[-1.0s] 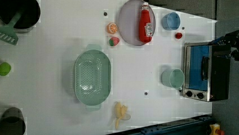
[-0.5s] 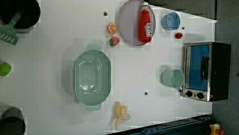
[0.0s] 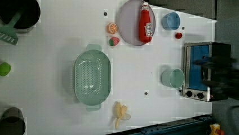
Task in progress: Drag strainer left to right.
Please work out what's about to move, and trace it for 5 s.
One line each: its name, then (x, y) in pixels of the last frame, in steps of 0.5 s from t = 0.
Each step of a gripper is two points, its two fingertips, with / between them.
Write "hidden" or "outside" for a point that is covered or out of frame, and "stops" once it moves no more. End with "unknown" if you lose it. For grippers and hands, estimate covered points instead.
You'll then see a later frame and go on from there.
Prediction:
green oval strainer: (93, 78) (93, 78) (93, 78) (93, 78) (94, 78) (95, 77) (101, 74) (118, 71) (130, 68) (143, 68) (150, 70)
black robot gripper: (193, 62)/(201, 82) (121, 79)/(134, 97) (107, 73)/(115, 94) (103, 71)/(109, 91) (99, 70)/(104, 89) (96, 68)/(99, 86) (104, 65)/(106, 82) (122, 61)/(124, 78) (135, 59)/(136, 75) (147, 60)/(147, 76) (150, 64)/(152, 79)

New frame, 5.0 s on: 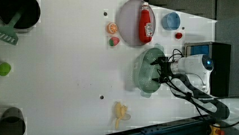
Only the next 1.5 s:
black robot gripper: (150, 64)/(152, 79) (151, 59)/(155, 75) (171, 50)/(180, 65) (214, 32)/(224, 48)

